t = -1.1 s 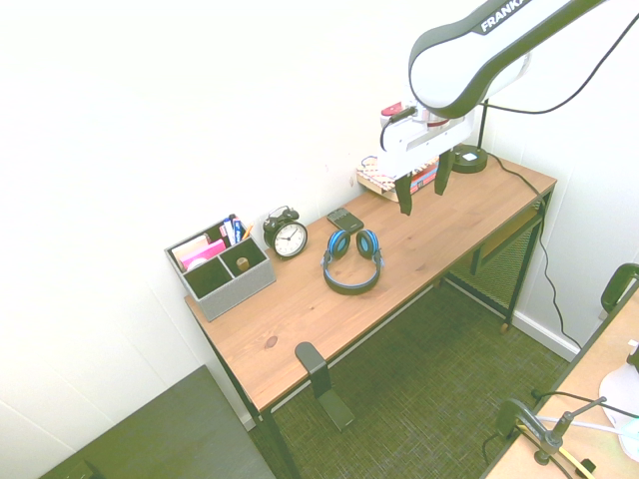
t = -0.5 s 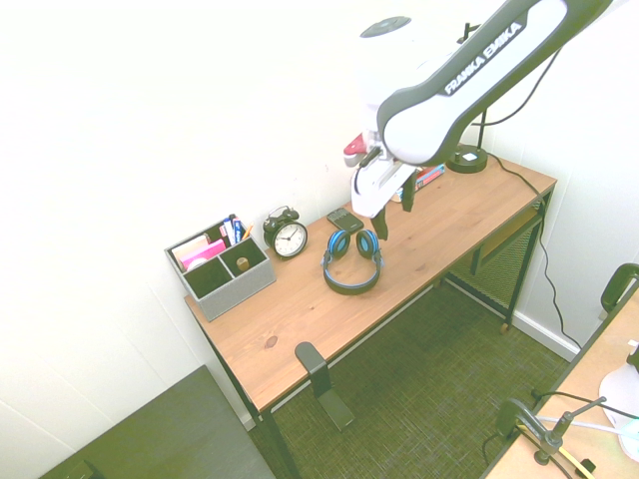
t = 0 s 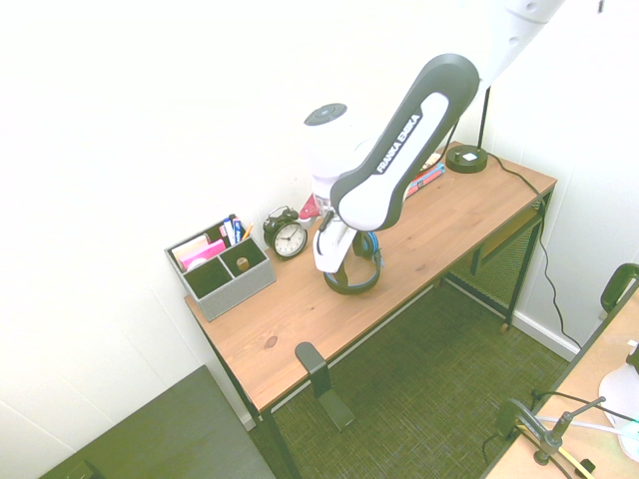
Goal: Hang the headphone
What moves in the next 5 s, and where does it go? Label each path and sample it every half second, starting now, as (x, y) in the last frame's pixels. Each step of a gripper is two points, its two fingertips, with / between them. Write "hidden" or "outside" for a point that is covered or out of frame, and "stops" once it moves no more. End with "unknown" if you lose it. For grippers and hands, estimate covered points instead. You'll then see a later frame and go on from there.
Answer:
black and blue headphones: (352, 261) (352, 262) (352, 262) (350, 257) (349, 247) (365, 293) (387, 359) (392, 407) (362, 418) (360, 412) (352, 420)
robot gripper: (344, 287)/(359, 256) (337, 291)/(348, 268) (329, 294)/(337, 280) (325, 288)/(331, 280) (323, 277)/(329, 272) (337, 320)/(343, 317) (357, 384)/(364, 380) (361, 429)/(368, 424) (332, 436)/(339, 431) (325, 432)/(350, 416) (332, 400)/(361, 378)

